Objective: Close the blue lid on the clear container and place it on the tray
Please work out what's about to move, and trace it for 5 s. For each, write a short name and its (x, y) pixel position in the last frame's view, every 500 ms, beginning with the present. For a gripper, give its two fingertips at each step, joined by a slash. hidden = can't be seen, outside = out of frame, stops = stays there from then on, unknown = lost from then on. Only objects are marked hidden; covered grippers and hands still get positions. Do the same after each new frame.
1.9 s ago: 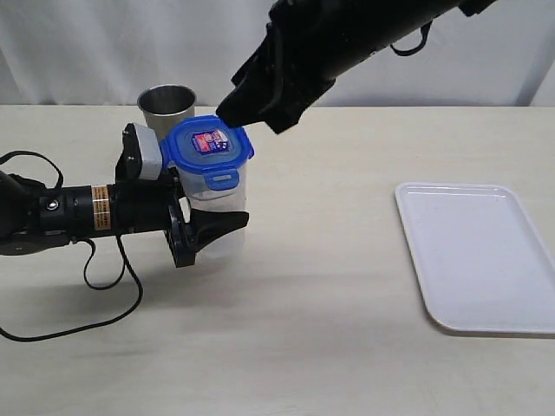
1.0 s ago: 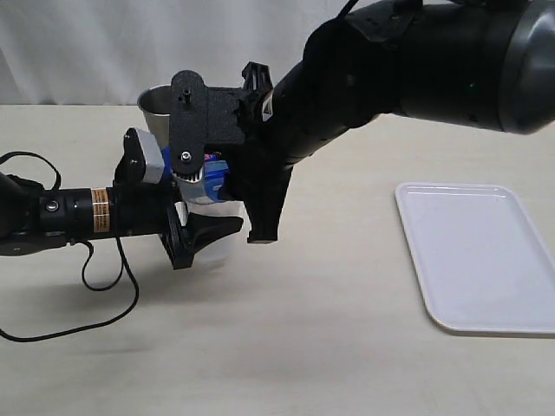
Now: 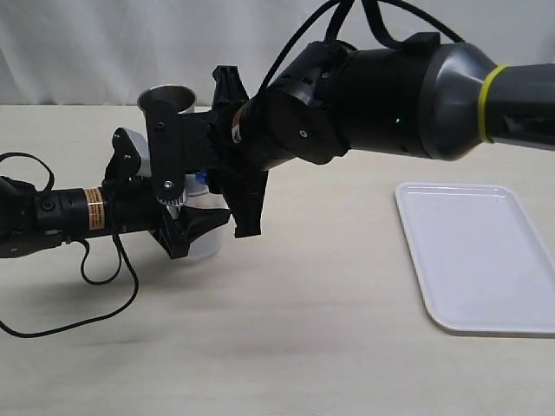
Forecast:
clear container with blue lid: (196, 192) (194, 189) (199, 198) (203, 206) (199, 218) (199, 227) (199, 215) (203, 203) (203, 198) (199, 198) (196, 199)
robot's left gripper: (212, 183)/(234, 217) (213, 175)/(232, 220) (237, 167)/(243, 227) (238, 178)/(239, 237) (232, 192)/(232, 250) (227, 195)/(223, 258) (225, 188)/(227, 254) (217, 179)/(232, 227) (210, 176)/(227, 222) (207, 175)/(225, 221) (203, 176)/(222, 222)
robot's right gripper: (212, 195)/(208, 167) (221, 197)/(218, 169) (221, 161)/(226, 109) (219, 204)/(221, 159) (217, 219)/(217, 191) (215, 241)/(214, 215) (231, 218)/(232, 191) (255, 142)/(273, 129) (205, 169)/(240, 156) (191, 170)/(224, 152) (210, 180)/(230, 165)

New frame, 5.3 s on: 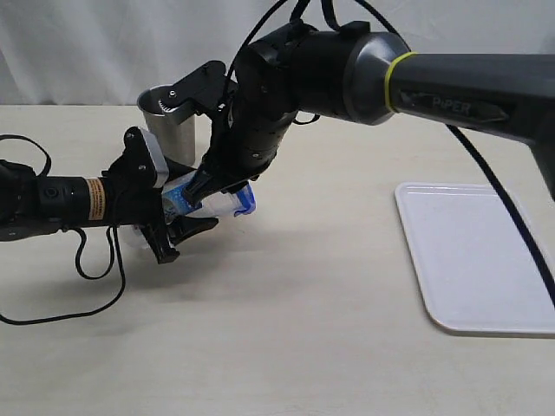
clear container with blue lid: (193, 199) (206, 198) (222, 176) (222, 170) (218, 166) (219, 165) (225, 174) stops
robot's left gripper: (200, 178)/(219, 226) (213, 178)/(229, 226) (229, 149)/(248, 199) (227, 145)/(247, 194) (227, 145)/(248, 191) (225, 143)/(249, 169) (226, 158)/(248, 190) (227, 154)/(250, 186) (222, 154)/(248, 186) (214, 154)/(247, 193) (214, 163)/(242, 207)
robot's right gripper: (214, 188)/(233, 171) (204, 122)/(236, 95) (321, 82)/(331, 78) (295, 149)/(297, 148) (253, 138)/(255, 137) (279, 83)/(282, 82) (291, 82)/(294, 81) stops

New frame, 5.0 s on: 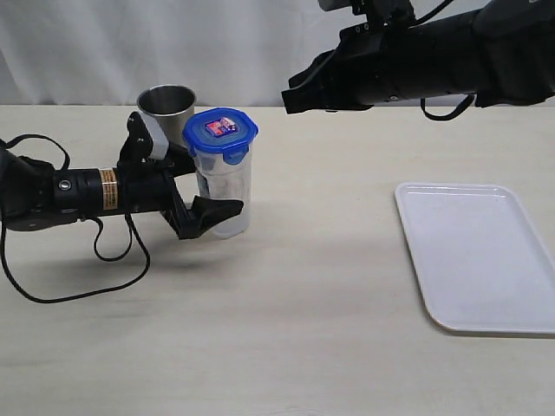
clear container with blue lid: (223, 172) (223, 172) (223, 172) (223, 172) (223, 172) (223, 171) (224, 172) (225, 174) (227, 176) (260, 170) (346, 172)
robot's left gripper: (214, 163)/(242, 207) (190, 157)/(215, 201) (173, 146)/(199, 191) (169, 140)/(196, 188) (194, 152)/(220, 199) (206, 154)/(240, 200) (226, 152)/(260, 200) (228, 143)/(262, 195) (231, 150)/(259, 180) (241, 157)/(269, 189) (384, 118)/(392, 175)
robot's right gripper: (291, 85)/(294, 84) (291, 87)/(294, 86) (292, 89)/(295, 87) (294, 89)/(297, 88) (295, 88)/(298, 87) (296, 87)/(299, 85) (295, 88)/(298, 87) (295, 90)/(298, 89) (296, 91)/(298, 89) (410, 3)/(413, 2) outside

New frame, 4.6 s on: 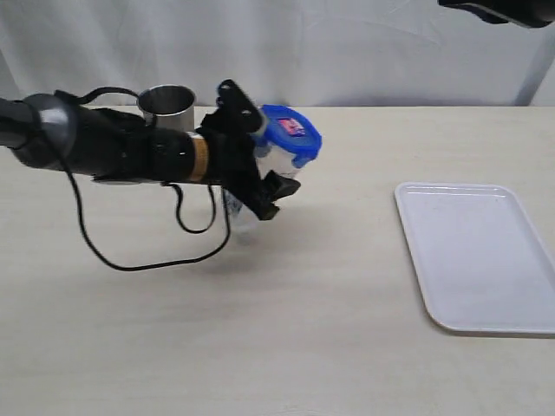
clear container with blue lid: (268, 168) (366, 172) (413, 183) (427, 185) (507, 199) (496, 182) (486, 218) (491, 230) stops
robot's left gripper: (273, 150)/(300, 189) (403, 125)/(400, 182) (443, 171)/(403, 208) (449, 173)/(407, 208) (519, 157)/(542, 220) (506, 160)/(541, 203) (491, 195)/(519, 241) (501, 204)/(529, 252) (497, 201)/(528, 256) (486, 202)/(520, 266) (470, 217)/(492, 278)

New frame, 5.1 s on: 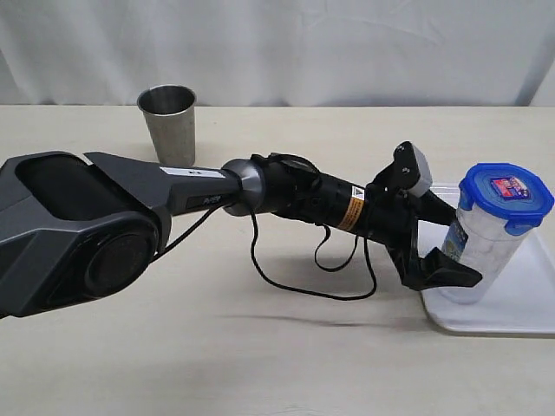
robot's left gripper: (461, 218)/(482, 278) (418, 194)/(439, 247) (390, 152)/(391, 153) (345, 82)/(347, 83) (248, 58)/(250, 60) (189, 30)/(192, 32) outside outside outside outside outside

